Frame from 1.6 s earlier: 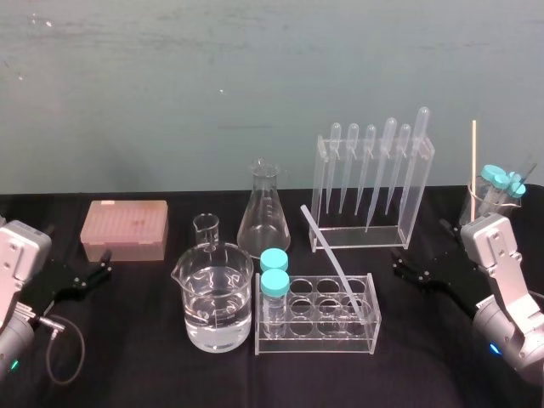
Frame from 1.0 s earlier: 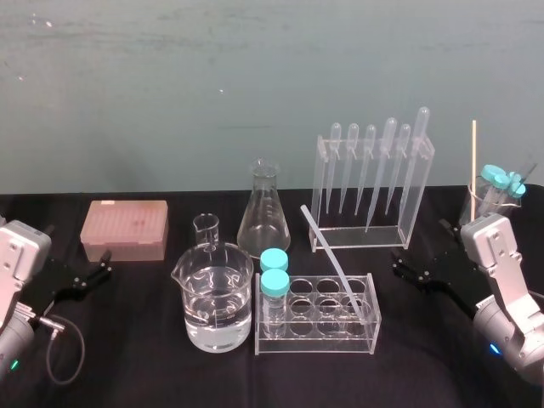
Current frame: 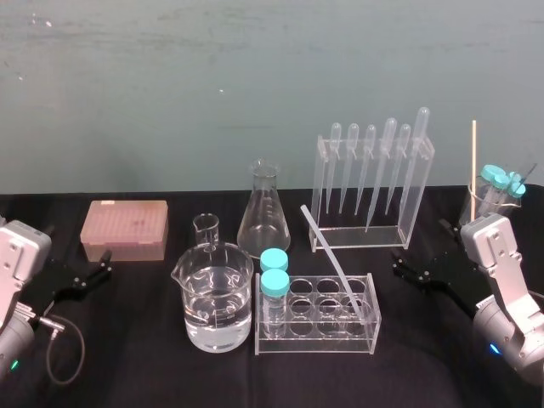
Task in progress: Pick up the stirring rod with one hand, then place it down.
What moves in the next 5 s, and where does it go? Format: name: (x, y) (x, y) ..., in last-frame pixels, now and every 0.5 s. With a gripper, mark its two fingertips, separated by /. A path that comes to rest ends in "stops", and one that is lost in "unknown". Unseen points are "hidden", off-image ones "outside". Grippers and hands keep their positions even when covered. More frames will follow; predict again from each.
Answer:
robot's right gripper: (395, 249)/(440, 225) (396, 248)/(441, 224) (423, 187)/(478, 165) (349, 192)/(397, 158) (312, 217)/(350, 185) (299, 238)/(333, 207) (297, 238)/(331, 208) (298, 238)/(330, 209) (304, 231)/(323, 214) (315, 226)/(319, 222) (316, 225)/(319, 222)

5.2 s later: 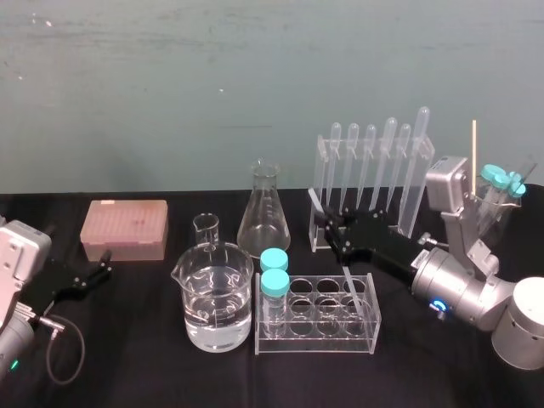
translucent white stirring rod: (339, 253) (336, 209) (344, 207) (351, 205) stops
robot's right gripper: (317, 215)/(320, 212) (320, 169)/(323, 166) (337, 161)/(340, 158) (341, 168)/(344, 165) stops

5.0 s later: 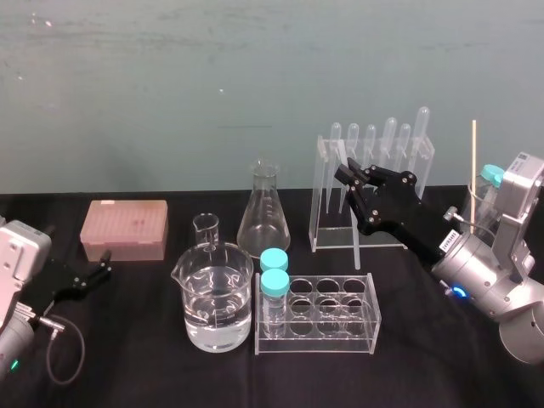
translucent white stirring rod: (351, 205) (351, 205) (350, 209) (350, 213) (348, 218) (339, 238) (332, 254) (332, 258) (332, 262) stops
robot's right gripper: (340, 168)/(344, 165) (340, 168)/(344, 165) (340, 168)/(344, 165) (338, 170)/(341, 167) (335, 183)/(338, 180) (321, 200)/(323, 197) (309, 224)/(311, 220) (309, 224)/(311, 221) (304, 226)/(312, 215) (296, 233)/(317, 206) (305, 192)/(341, 153)

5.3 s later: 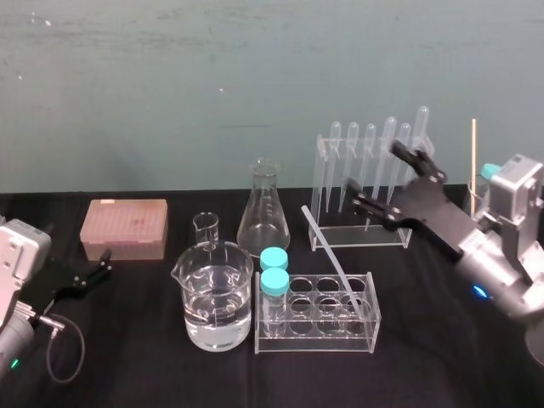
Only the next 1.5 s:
robot's right gripper: (349, 181)/(392, 149) (373, 243)/(414, 218) stops

